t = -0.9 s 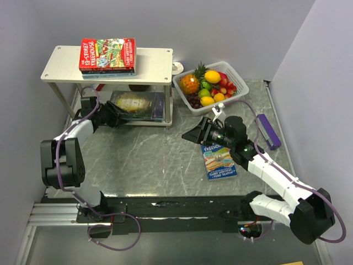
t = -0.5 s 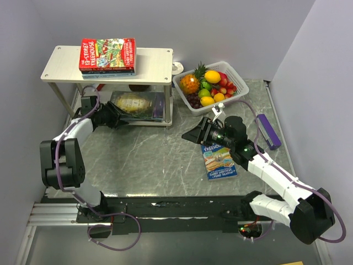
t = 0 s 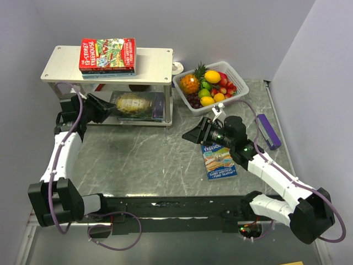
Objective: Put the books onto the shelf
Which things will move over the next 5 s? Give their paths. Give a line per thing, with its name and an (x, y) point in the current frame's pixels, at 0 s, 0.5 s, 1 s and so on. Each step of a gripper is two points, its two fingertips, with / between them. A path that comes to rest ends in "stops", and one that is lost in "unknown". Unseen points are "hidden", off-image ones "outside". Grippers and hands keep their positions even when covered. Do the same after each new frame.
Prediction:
dark green book: (131, 105) (131, 105) (131, 105) (133, 105) (137, 104) (139, 104) stops
robot's left gripper: (112, 111)/(115, 105) (101, 111)/(103, 106) (104, 108)/(106, 104) (107, 109)/(109, 105) (113, 108)/(114, 104) (114, 107)/(115, 103) (117, 105)/(118, 102) (118, 105)/(120, 102) (127, 104)/(127, 103) (145, 121)/(145, 121) (143, 135)/(143, 134)
robot's right gripper: (183, 135)/(189, 137) (184, 131)/(191, 133) (184, 132)/(191, 134) (184, 133)/(191, 135) (184, 132)/(191, 135) (186, 116)/(191, 120) (179, 102)/(181, 104) (177, 103)/(179, 106) (181, 110)/(182, 111) (185, 116)/(185, 117) (183, 131)/(184, 132)

